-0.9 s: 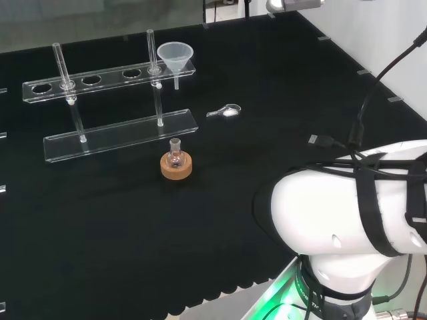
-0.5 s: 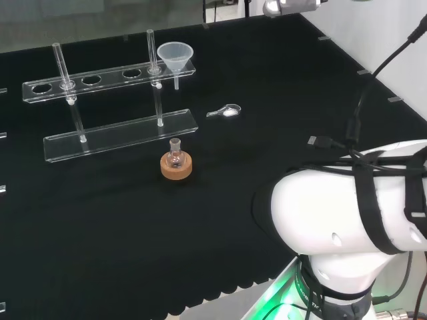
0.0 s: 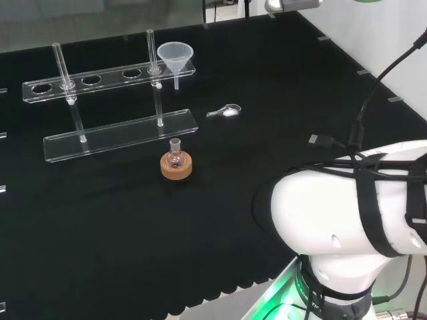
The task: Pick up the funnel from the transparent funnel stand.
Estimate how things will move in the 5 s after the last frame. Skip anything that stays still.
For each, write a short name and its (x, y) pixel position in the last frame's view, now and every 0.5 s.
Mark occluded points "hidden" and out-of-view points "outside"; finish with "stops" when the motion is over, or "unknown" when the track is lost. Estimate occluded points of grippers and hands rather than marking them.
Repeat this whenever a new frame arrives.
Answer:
robot's hand: outside outside outside outside (171, 3) (164, 23) (165, 37) (166, 47) (176, 47) (161, 51) (164, 47)

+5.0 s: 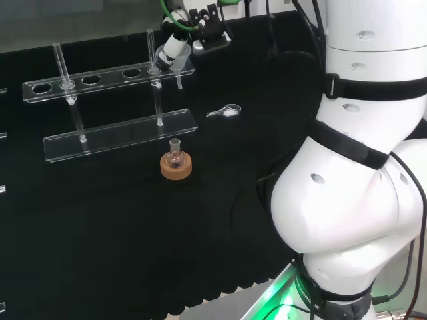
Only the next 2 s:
translucent plastic funnel: (174, 60) (174, 61) (175, 50) (176, 40) (176, 33)
robot's hand: (164, 47) (161, 53) (171, 57) (168, 49) (170, 27)

